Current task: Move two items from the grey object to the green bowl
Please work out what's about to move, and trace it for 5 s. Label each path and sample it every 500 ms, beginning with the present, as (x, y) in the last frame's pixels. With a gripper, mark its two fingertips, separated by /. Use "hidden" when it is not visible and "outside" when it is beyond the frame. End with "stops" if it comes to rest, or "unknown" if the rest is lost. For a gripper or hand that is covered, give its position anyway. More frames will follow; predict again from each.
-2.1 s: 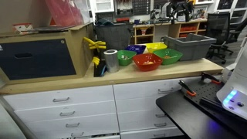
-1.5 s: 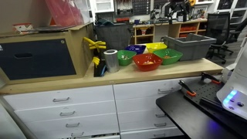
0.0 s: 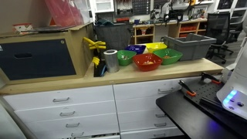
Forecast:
gripper: (177, 26)/(166, 26) (181, 27)/(170, 27) (185, 33)/(175, 33) (182, 41)/(173, 41) (176, 44)/(168, 44) (174, 45)/(165, 44) (174, 43)/(165, 42) (177, 40)/(168, 39) (184, 39)/(174, 39) (193, 43)/(182, 44) (192, 48)/(182, 50)

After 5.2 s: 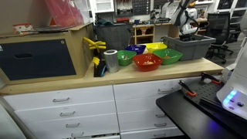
small pink toy: hidden hidden hidden hidden hidden hidden (167, 31) (160, 29) (152, 31) (145, 34) (138, 38)
large green bowl: (167, 56) (167, 56) (167, 56) (166, 56) (160, 57) stops
gripper: (192, 49)/(181, 51) (190, 51)/(183, 53) (185, 52)/(184, 52) (180, 49)/(180, 49) (175, 43)/(174, 43) (172, 37)/(172, 37) (167, 29)/(167, 29) (160, 26)/(159, 26) (152, 29)/(151, 29) (145, 33)/(145, 33) (138, 37)/(137, 37)

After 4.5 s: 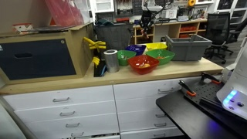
small pink toy: (145, 34) (137, 38) (133, 40) (131, 41) (129, 43) (127, 49) (125, 54) (123, 58) stops
gripper: (145, 33)/(144, 33) (138, 37)/(137, 37) (133, 40)/(132, 40) (131, 40)/(130, 40) (129, 41)/(129, 41) (125, 41)/(124, 41) (123, 43)/(122, 43) (126, 42)/(119, 40) (136, 33)/(126, 31) (146, 22)/(137, 21) (153, 17)/(144, 16)

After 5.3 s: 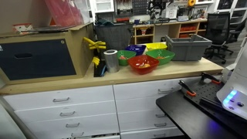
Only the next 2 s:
gripper: (160, 15)/(150, 15) (166, 10)/(156, 11) (181, 0)/(172, 2) outside outside

